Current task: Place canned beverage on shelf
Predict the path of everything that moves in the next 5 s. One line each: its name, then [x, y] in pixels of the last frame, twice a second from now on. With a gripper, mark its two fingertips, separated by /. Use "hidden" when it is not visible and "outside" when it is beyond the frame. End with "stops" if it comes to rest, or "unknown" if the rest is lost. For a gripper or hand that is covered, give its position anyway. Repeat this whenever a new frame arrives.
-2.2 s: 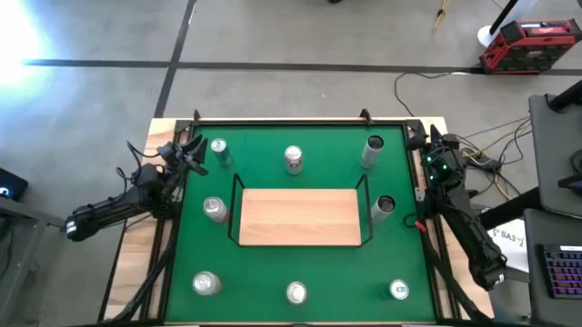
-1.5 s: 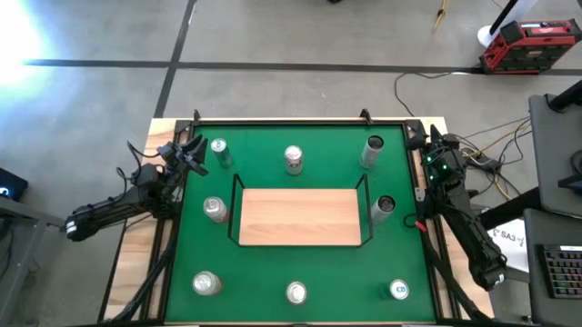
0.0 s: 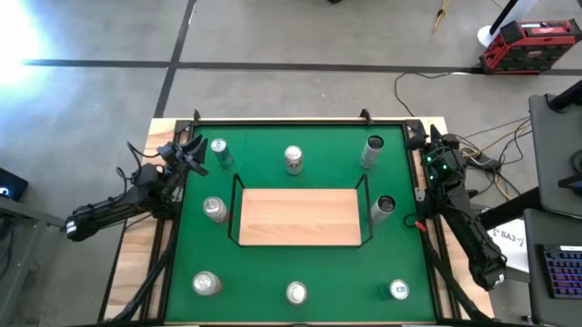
robot's right gripper: [421, 124]/[433, 126] [421, 124]/[433, 126] [422, 124]/[433, 126] [421, 124]/[433, 126] [421, 124]/[433, 126] [421, 124]/[433, 126] [411, 126]/[418, 129] [396, 133]/[403, 135] [394, 136]/[404, 140] [390, 139]/[401, 143] [381, 138]/[393, 141]

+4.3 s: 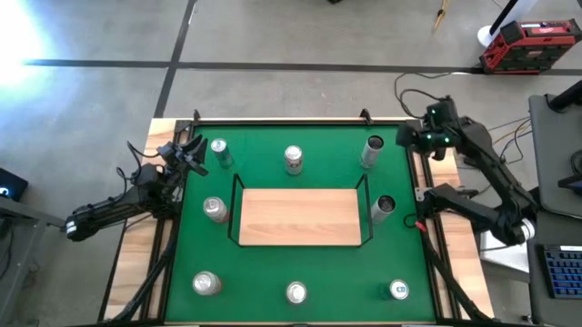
silver can with black top: [371, 152] [371, 152] [371, 153] [371, 153] [371, 153] [371, 153] [371, 153] [371, 153] [363, 150] [354, 149] [351, 150]
robot's right gripper: [396, 140]/[406, 145] [388, 141]/[400, 144] [371, 142]/[386, 144] [366, 141]/[387, 143] [367, 140]/[388, 143] [360, 145]/[381, 142] [359, 146]/[380, 144] [364, 144]/[377, 144] [359, 139]/[370, 147] [353, 136]/[359, 149] [350, 137]/[356, 152]

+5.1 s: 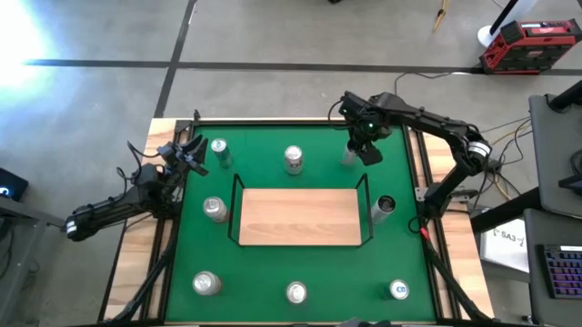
robot's right gripper: [349, 140]/[355, 154] [345, 141]/[352, 154] [346, 141]/[351, 155] [341, 141]/[345, 155] [339, 140]/[347, 154] [340, 139]/[350, 152] [337, 143]/[349, 153] [334, 141]/[352, 153] [333, 129]/[353, 137] [335, 135]/[353, 126] [333, 136]/[350, 125]

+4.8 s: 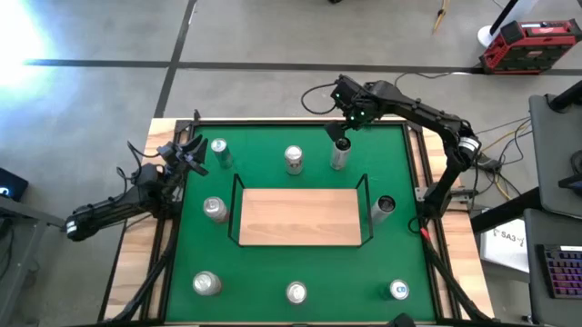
robot's right gripper: [333, 130]/[351, 121] [334, 143]/[350, 131] [336, 146]/[351, 133] [336, 142]/[351, 129] [334, 154]/[347, 138] [332, 155]/[345, 140] [335, 152]/[346, 143] [335, 147]/[348, 146] [332, 142]/[343, 150] [331, 138]/[339, 150] [337, 138]/[339, 151]

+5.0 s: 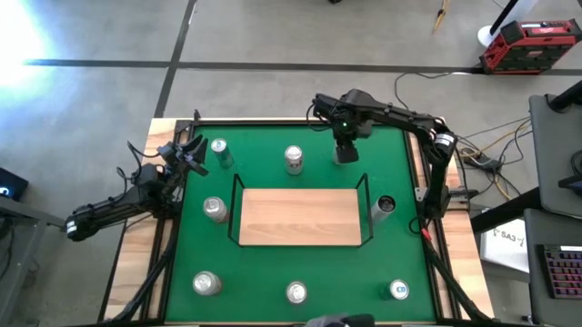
robot's right gripper: [337, 138]/[339, 151] [339, 136]/[341, 149] [339, 136]/[341, 151] [339, 136]/[344, 152] [339, 131]/[350, 150] [337, 129]/[357, 138] [332, 136]/[354, 133] [336, 139]/[356, 134] [338, 139]/[351, 137] [339, 138]/[350, 146] [338, 136]/[346, 147]

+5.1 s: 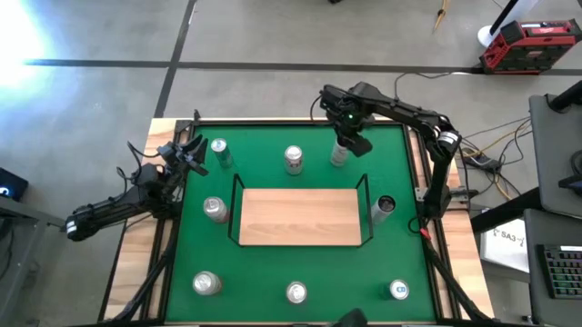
robot's right gripper: [337, 136]/[345, 147] [330, 133]/[344, 148] [327, 132]/[346, 139] [328, 131]/[349, 130] [321, 127]/[342, 124] [336, 132]/[358, 130] [335, 137]/[354, 132] [330, 144]/[349, 138] [327, 149]/[346, 141] [326, 146]/[345, 139] [331, 145]/[338, 143]

